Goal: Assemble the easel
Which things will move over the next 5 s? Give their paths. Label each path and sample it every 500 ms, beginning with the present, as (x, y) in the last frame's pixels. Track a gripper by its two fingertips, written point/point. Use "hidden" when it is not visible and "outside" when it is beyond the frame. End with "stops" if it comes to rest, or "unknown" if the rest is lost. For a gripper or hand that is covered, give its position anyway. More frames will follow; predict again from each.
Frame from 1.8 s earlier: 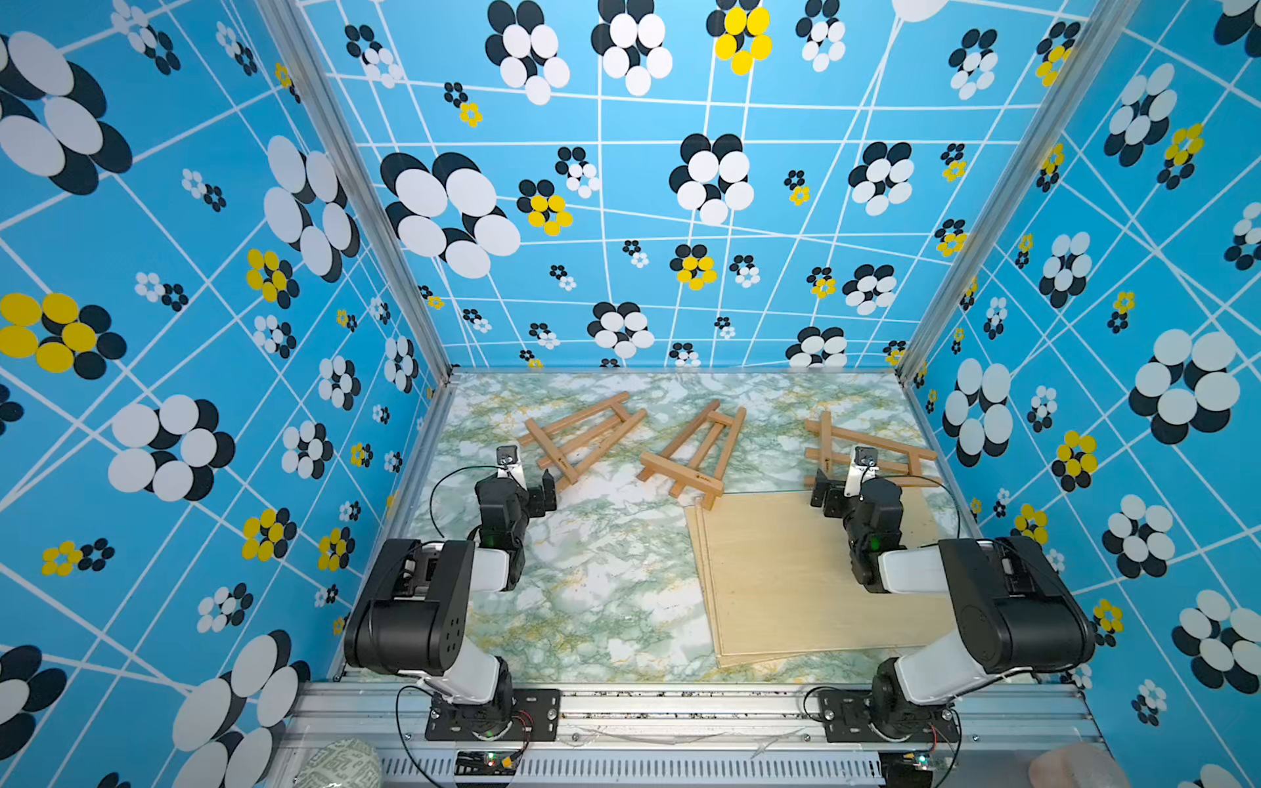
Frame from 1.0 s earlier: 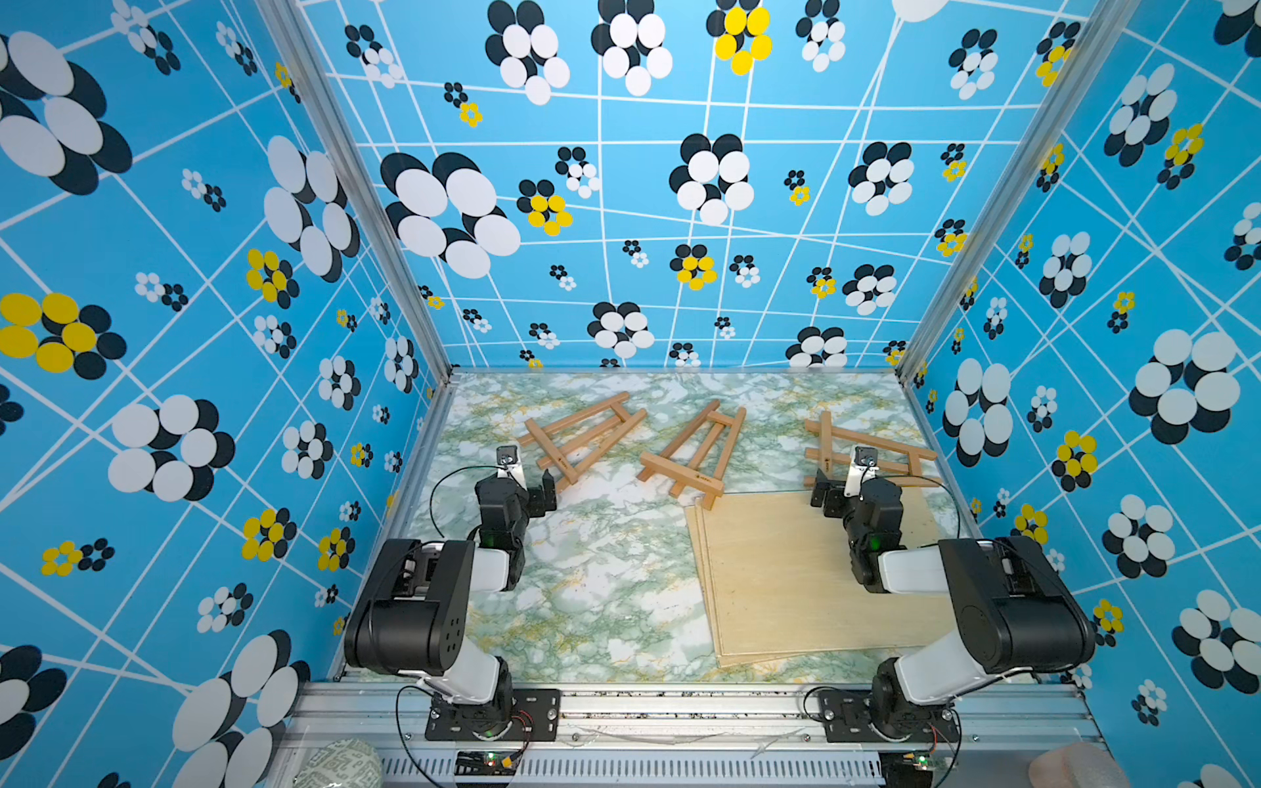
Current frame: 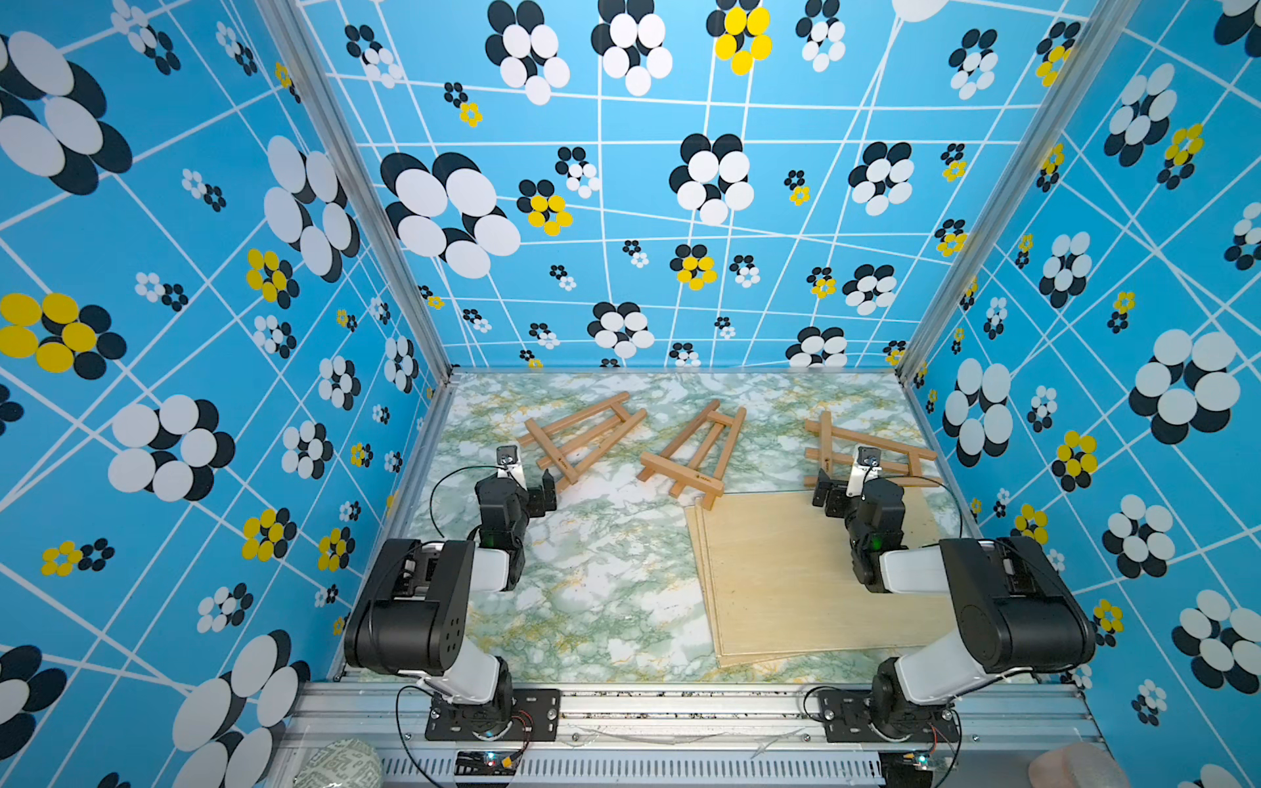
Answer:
small wooden easel: (585, 437) (585, 437) (585, 437) (585, 437) (585, 437) (585, 437) (589, 444) (586, 450) (583, 429) (582, 411) (579, 406)
robot's left gripper: (501, 471)/(546, 469) (494, 464)/(540, 461) (495, 431)/(546, 426) (544, 447)/(578, 448) (542, 455)/(569, 450) (547, 455)/(568, 451) (549, 456)/(561, 453) (546, 459)/(554, 456) (547, 457)/(554, 451) (563, 448)/(566, 441) (567, 443)/(569, 435)
robot's right gripper: (822, 471)/(871, 476) (838, 455)/(888, 465) (828, 419)/(869, 438) (760, 453)/(798, 470) (749, 459)/(786, 476) (743, 460)/(779, 478) (742, 463)/(777, 481) (738, 465)/(774, 483) (716, 458)/(753, 470) (669, 443)/(702, 446) (616, 427)/(649, 424)

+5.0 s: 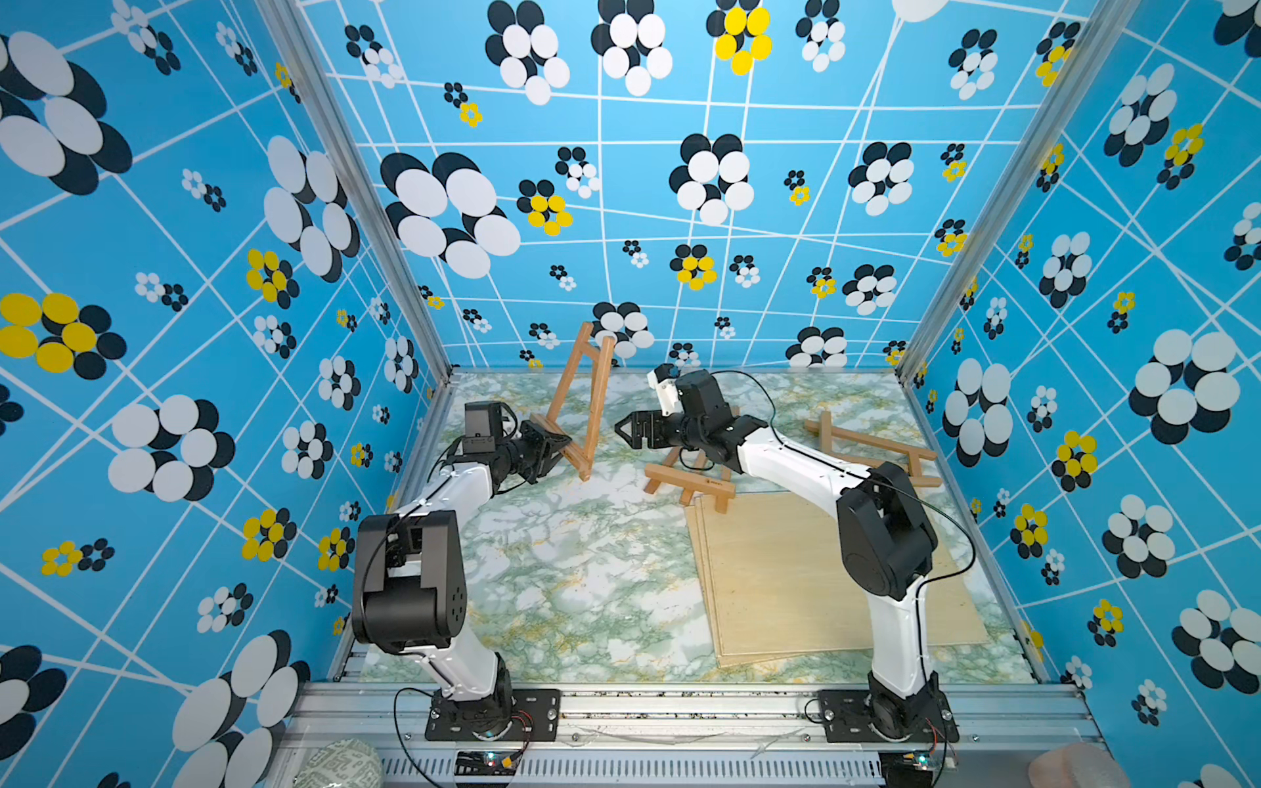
small wooden easel: (579, 406) (581, 416) (577, 429) (572, 437) (571, 438) (571, 439) (571, 439) (571, 439) (576, 432) (579, 420) (565, 426)
robot's left gripper: (567, 443)/(569, 435) (570, 447)/(572, 439) (569, 470)/(571, 463) (566, 476)/(568, 469) (568, 479)/(570, 473) (562, 497)/(569, 473) (540, 485)/(558, 460) (525, 503)/(545, 478) (518, 510)/(538, 484) stops
robot's right gripper: (616, 427)/(649, 424) (599, 423)/(634, 420) (601, 410)/(635, 411) (600, 414)/(633, 414) (623, 436)/(657, 436) (646, 438)/(680, 436) (603, 455)/(634, 448) (579, 445)/(601, 437) (590, 442)/(599, 438) (601, 427)/(604, 424) (588, 431)/(590, 428)

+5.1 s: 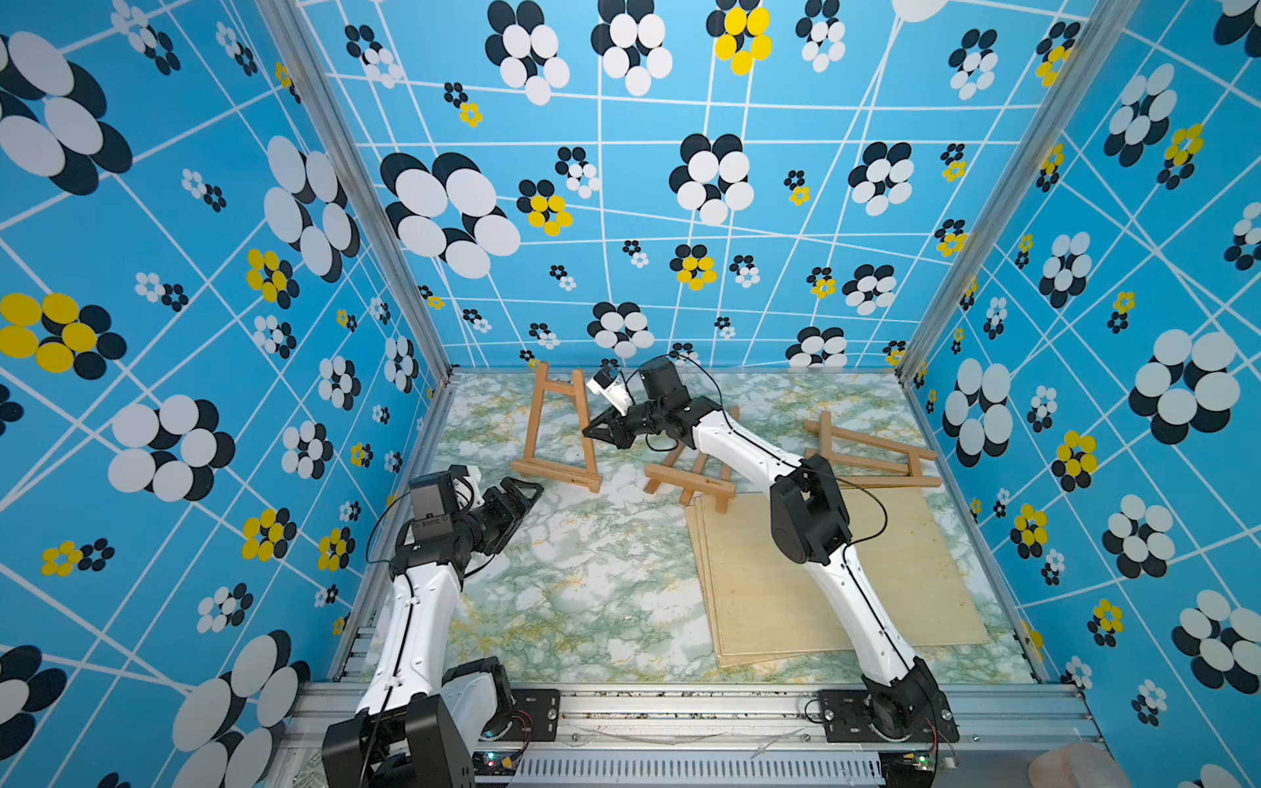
robot's left gripper: (521, 512)/(540, 486) (519, 511)/(539, 484) (527, 507)/(547, 481) (528, 505)/(547, 480) (537, 469)/(556, 448) (547, 481)/(566, 457) (552, 480)/(564, 460) (569, 468)/(574, 456) (574, 467)/(577, 456) (567, 486)/(579, 459) (530, 433)/(564, 432)
robot's right gripper: (585, 431)/(587, 428) (590, 448)/(600, 435) (644, 369)/(663, 385) (613, 429)/(614, 430) (619, 426)/(619, 427) (641, 405)/(643, 408) (655, 406)/(657, 409) (671, 411)/(673, 414) (677, 412)/(678, 415) (649, 400)/(652, 404) (670, 409)/(677, 416)

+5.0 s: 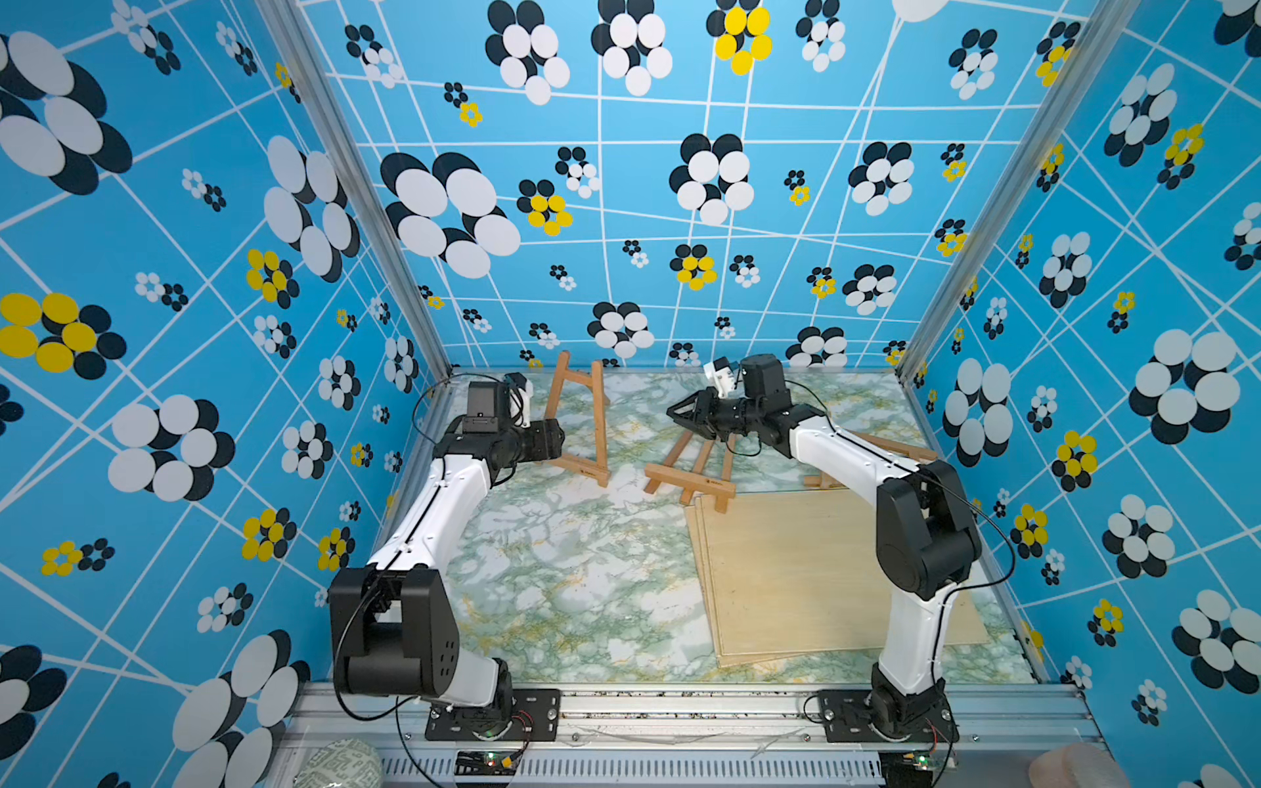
small wooden easel: (573, 420) (573, 420) (574, 419) (575, 416) (571, 408) (560, 409) (552, 409) stops
robot's left gripper: (528, 435)/(562, 432) (535, 411)/(564, 419) (546, 409)/(562, 415) (547, 413)/(555, 416) (544, 413)/(552, 415) (529, 418)/(537, 419) (520, 417)/(528, 418) (509, 419)/(526, 422) (493, 422)/(538, 425) (549, 406)/(597, 407) (681, 526)/(720, 524)
robot's right gripper: (668, 410)/(675, 417) (697, 404)/(706, 411) (698, 410)/(708, 417) (699, 411)/(708, 418) (699, 413)/(708, 420) (696, 413)/(705, 421) (696, 412)/(705, 419) (695, 413)/(705, 420) (695, 415)/(724, 430) (843, 454)/(889, 483) (890, 509)/(939, 540)

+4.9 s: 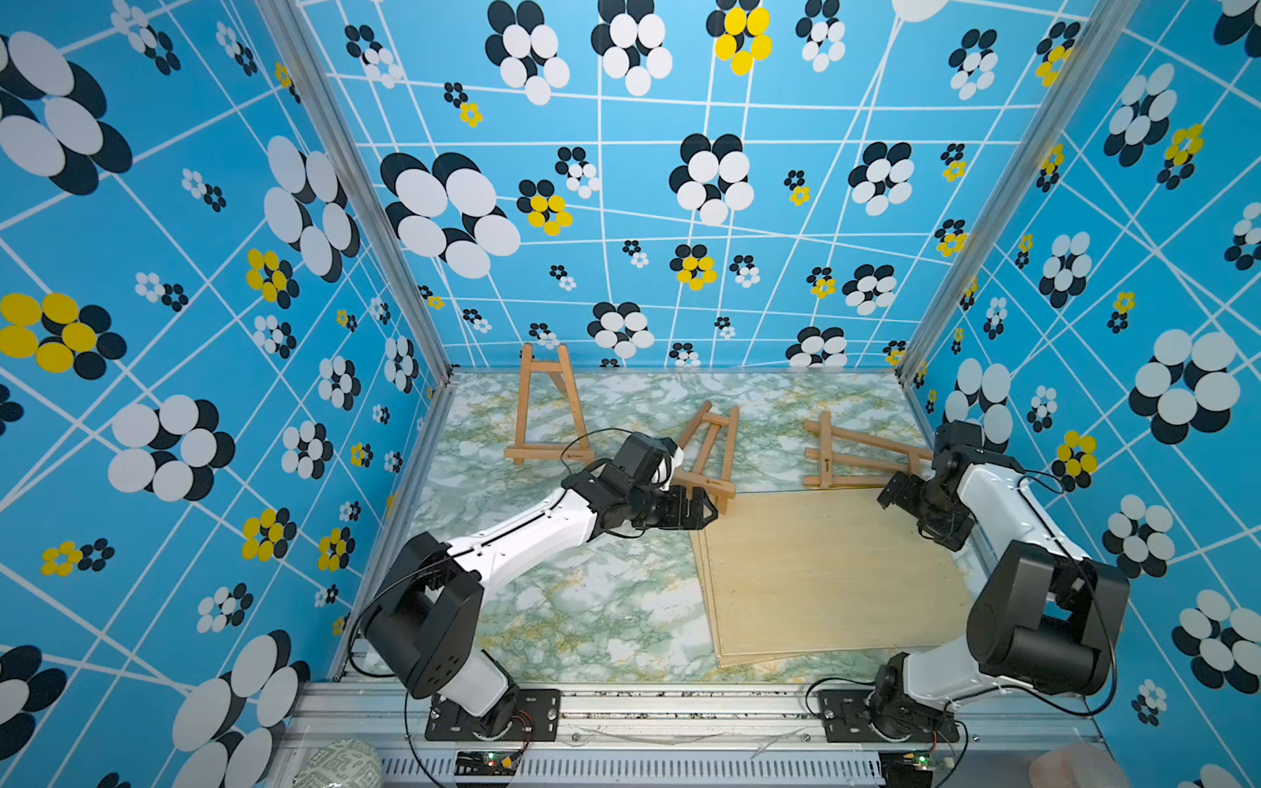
light plywood board: (832, 569) (832, 569) (832, 569) (820, 571) (798, 571) (781, 571) (777, 575) (774, 570) (765, 564) (755, 560) (746, 558)
robot's left gripper: (675, 512)/(714, 512) (694, 550)/(734, 546) (697, 550)/(737, 544) (696, 549)/(736, 542) (679, 546)/(717, 538) (664, 542)/(690, 535) (655, 556)/(681, 547) (656, 542)/(680, 531) (656, 536)/(677, 526) (662, 526)/(678, 519) (658, 521)/(669, 515)
robot's right gripper: (887, 507)/(936, 538) (909, 517)/(957, 548) (903, 515)/(948, 547) (894, 512)/(934, 547) (869, 513)/(909, 547) (856, 517)/(893, 551) (846, 514)/(882, 547) (843, 509)/(876, 543) (832, 510)/(864, 543) (821, 514)/(851, 548) (814, 517)/(843, 551)

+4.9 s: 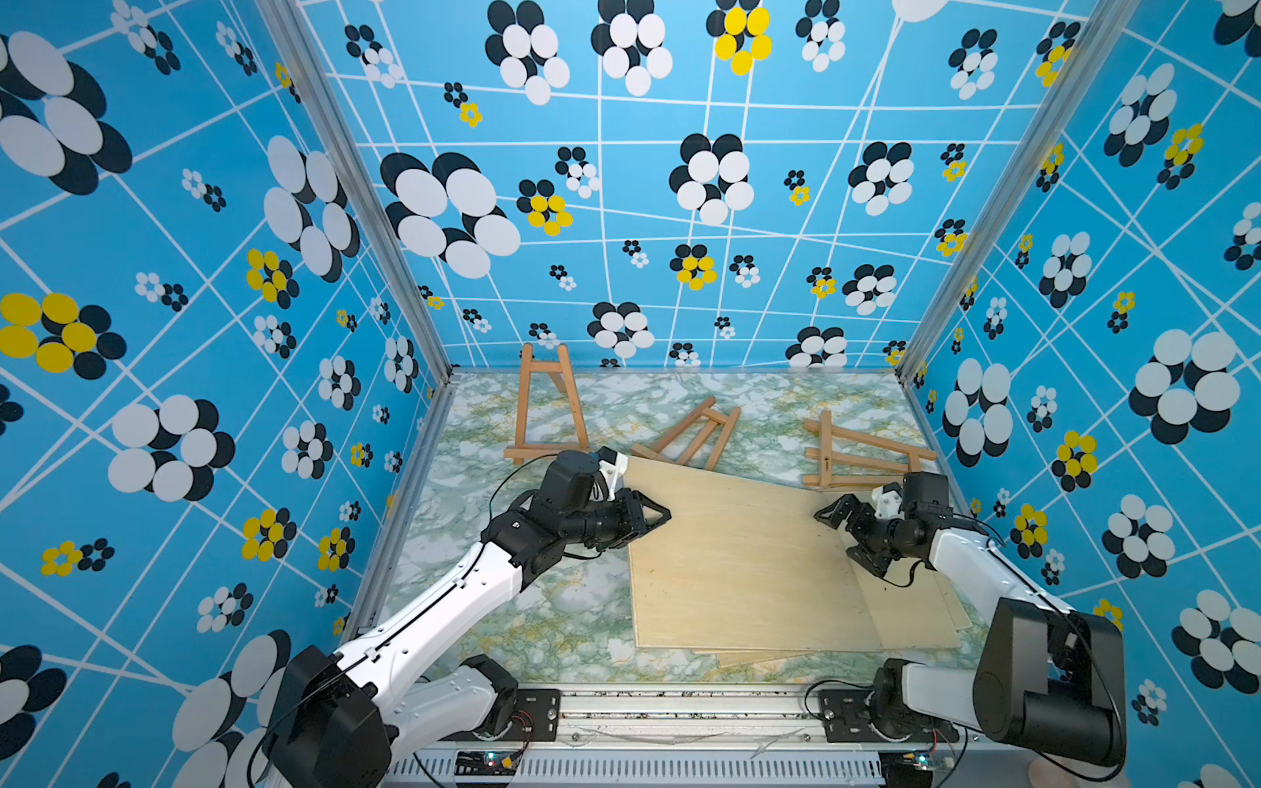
light plywood board: (749, 558) (736, 558) (723, 558) (715, 556) (710, 553) (701, 549) (683, 546) (671, 544) (657, 527) (641, 483) (618, 447)
robot's left gripper: (659, 520)/(670, 514) (650, 521)/(661, 515) (637, 518)/(651, 507) (627, 519)/(645, 502) (626, 513)/(637, 502) (619, 507)/(621, 505) (603, 505)/(605, 505) (590, 502)/(591, 502) (572, 488)/(574, 488) (546, 454)/(547, 453) (513, 434)/(513, 433)
robot's right gripper: (815, 516)/(844, 551) (808, 519)/(836, 554) (799, 521)/(825, 556) (793, 521)/(817, 556) (791, 520)/(813, 555) (789, 520)/(812, 555) (793, 496)/(815, 523) (773, 499)/(786, 523) (758, 486)/(762, 501) (742, 436)/(739, 444) (713, 397)/(711, 400)

